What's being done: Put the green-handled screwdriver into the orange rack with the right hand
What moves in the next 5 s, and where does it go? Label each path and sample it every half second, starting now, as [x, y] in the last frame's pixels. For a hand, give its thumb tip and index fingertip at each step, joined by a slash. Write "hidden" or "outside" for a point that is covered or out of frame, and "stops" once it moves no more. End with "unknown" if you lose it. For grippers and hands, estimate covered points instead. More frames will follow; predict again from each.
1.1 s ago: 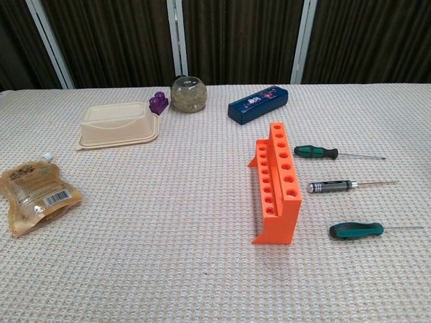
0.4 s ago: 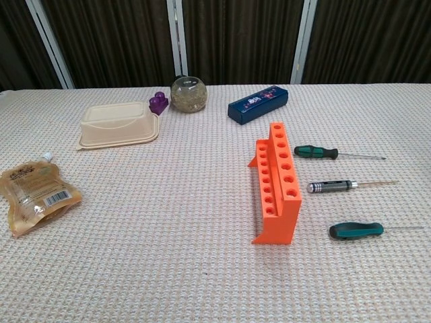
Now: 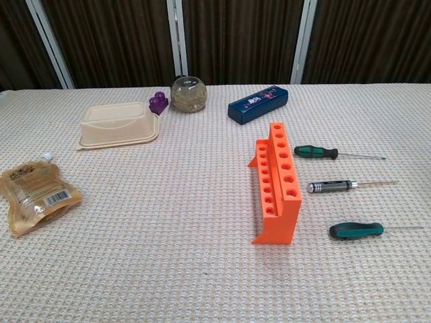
green and black screwdriver: [329, 153] [329, 153] [329, 153] [329, 153] [329, 153] [329, 153] [328, 151] [331, 153] [331, 154] [329, 150] [324, 133]
right robot hand: outside [430, 129]/[422, 95] [367, 124]/[345, 97] [330, 138]/[313, 112] [314, 151]/[300, 133] [312, 153]/[300, 139] [315, 151]/[306, 143] [320, 161]/[308, 148] [322, 164]/[312, 153] [318, 159]/[310, 149] [317, 136]/[311, 122]

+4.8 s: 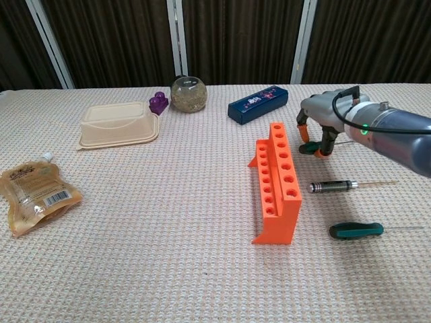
green and black screwdriver: [325, 145] [323, 114] [315, 79] [300, 60] [291, 71] [290, 87] [289, 108] [287, 128] [285, 138] [285, 143] [286, 143]
right robot hand: [315, 153]/[307, 143] [321, 110]/[316, 92] [322, 63]/[314, 47] [309, 37]/[301, 27] [298, 49]/[290, 38] [297, 67]/[288, 55] [294, 92]/[287, 77] [291, 115]/[285, 94] [290, 126]/[285, 104] [291, 131]/[282, 107] [295, 131]/[272, 104]

